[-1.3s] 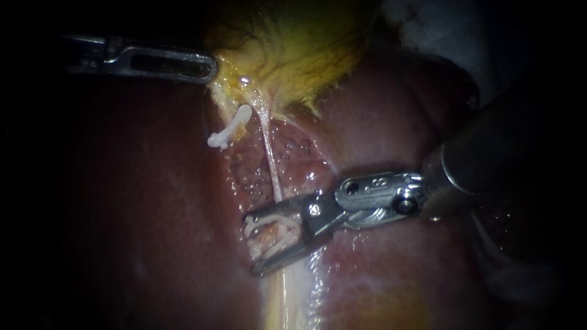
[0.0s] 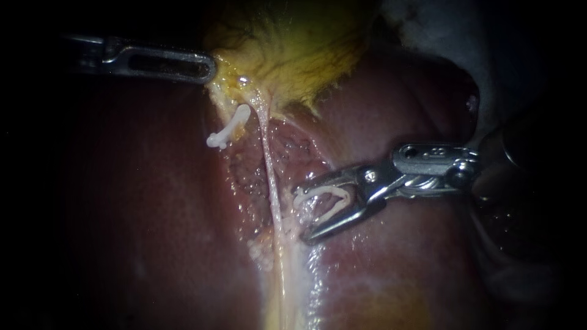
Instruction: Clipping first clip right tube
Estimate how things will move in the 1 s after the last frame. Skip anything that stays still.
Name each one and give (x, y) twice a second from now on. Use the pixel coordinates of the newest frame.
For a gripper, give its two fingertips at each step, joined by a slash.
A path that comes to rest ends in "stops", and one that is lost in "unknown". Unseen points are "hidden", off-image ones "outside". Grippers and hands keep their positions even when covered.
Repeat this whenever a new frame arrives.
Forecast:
white surgical clip: (323, 205) (304, 196) (283, 219)
right gripper (clip applier): (294, 191)/(303, 239) (276, 183)/(285, 228) (254, 210)/(271, 256)

